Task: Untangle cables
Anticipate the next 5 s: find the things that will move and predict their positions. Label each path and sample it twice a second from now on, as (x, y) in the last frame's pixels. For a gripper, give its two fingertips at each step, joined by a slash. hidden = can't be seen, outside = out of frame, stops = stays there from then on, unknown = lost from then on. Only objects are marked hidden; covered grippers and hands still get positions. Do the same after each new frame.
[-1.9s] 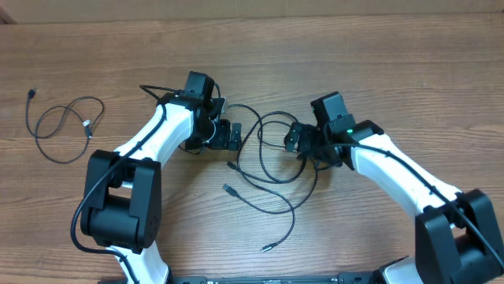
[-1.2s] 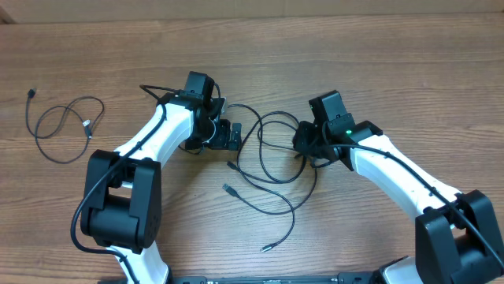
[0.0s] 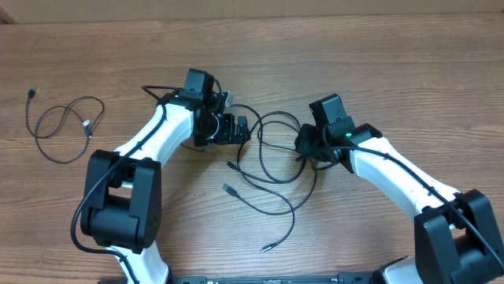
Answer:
long black cable with silver plug: (263, 161) (263, 161) (265, 162) (266, 162) (268, 162) (269, 161) (269, 160) (270, 160) (268, 158) (260, 148) (244, 146)
robot's left gripper: (220, 139)/(250, 136) (239, 150)/(269, 150) (250, 156)/(281, 161) (253, 158)/(284, 161) (260, 159)/(283, 162) (267, 162)/(277, 164) (276, 167)/(276, 167) (276, 169)/(277, 169) (269, 170)/(269, 170) (264, 121)/(264, 121) (248, 51)/(248, 51)
robot's right gripper: (298, 143)/(307, 146) (296, 142)/(309, 147) (293, 141)/(313, 148) (288, 139)/(320, 150) (288, 139)/(320, 150) (288, 139)/(320, 150) (294, 140)/(327, 151) (330, 141)/(361, 161) stops

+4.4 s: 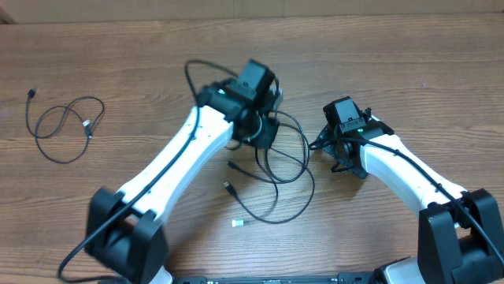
long black cable with silver plug: (264, 148) (247, 147) (231, 145) (218, 145) (220, 150) (222, 153) stops
robot's left gripper: (265, 137)/(265, 137) (255, 59)/(255, 59) (210, 70)/(211, 70) (211, 107)/(211, 107) (204, 114)/(233, 127) (232, 127)/(232, 127) (233, 133)/(236, 133) (233, 138)/(241, 138) (228, 146)/(239, 144) stops

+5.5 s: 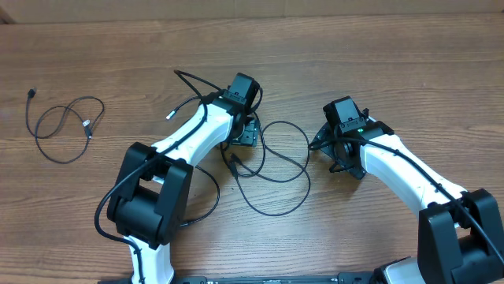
robot's left gripper: (223, 134)/(248, 137) (220, 140)/(243, 142) (218, 144)/(241, 143) (229, 144)/(229, 144) (227, 144)/(228, 144) (221, 143)/(221, 143) (221, 143)/(221, 143) (204, 148)/(220, 147) (190, 164)/(224, 158) (188, 167)/(220, 155) (188, 168)/(218, 152)

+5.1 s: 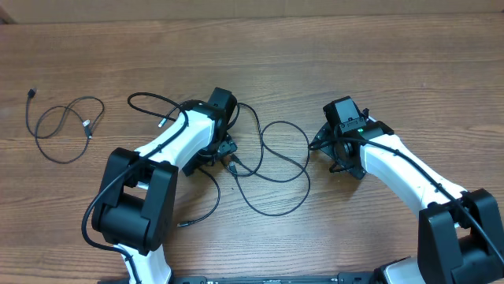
long black cable with silver plug: (213, 154) (206, 153) (205, 150) (206, 150) (206, 150) (203, 136) (185, 115) (151, 115) (116, 114) (96, 128) (102, 136)
robot's left gripper: (188, 169)/(218, 152) (182, 162)/(205, 149) (191, 156)/(202, 152) (196, 154)/(198, 153) (197, 154)/(197, 153) (196, 148)/(196, 148) (177, 79)/(178, 79) (145, 75)/(145, 75) (97, 97)/(98, 97) (65, 111)/(73, 111) (80, 103)/(114, 102)

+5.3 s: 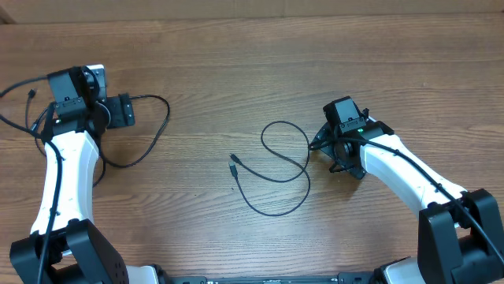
robot's left gripper: (93, 111)/(129, 106) (132, 140)/(164, 124) (178, 151)/(210, 135) (225, 172)/(253, 161) (265, 173)/(266, 173) (271, 174)/(278, 172) (275, 179)/(282, 177) (269, 186)/(269, 185) (244, 170)/(245, 170) (222, 176)/(255, 161) (225, 182)/(256, 166)

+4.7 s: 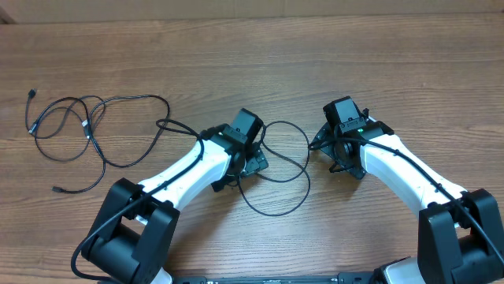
thin black USB cable: (276, 169) (276, 169) (277, 169) (277, 168) (277, 168) (272, 165) (268, 162) (265, 162) (258, 163) (250, 164) (247, 165)
robot's left gripper: (224, 180)/(256, 164) (226, 183)/(253, 167) (233, 174)/(248, 164) (235, 169)/(244, 162) (236, 164)/(239, 162) (211, 152)/(211, 152) (213, 149)/(228, 139) (238, 160)/(248, 155) (250, 154)/(250, 154) (218, 146)/(219, 146) (206, 153)/(212, 151)

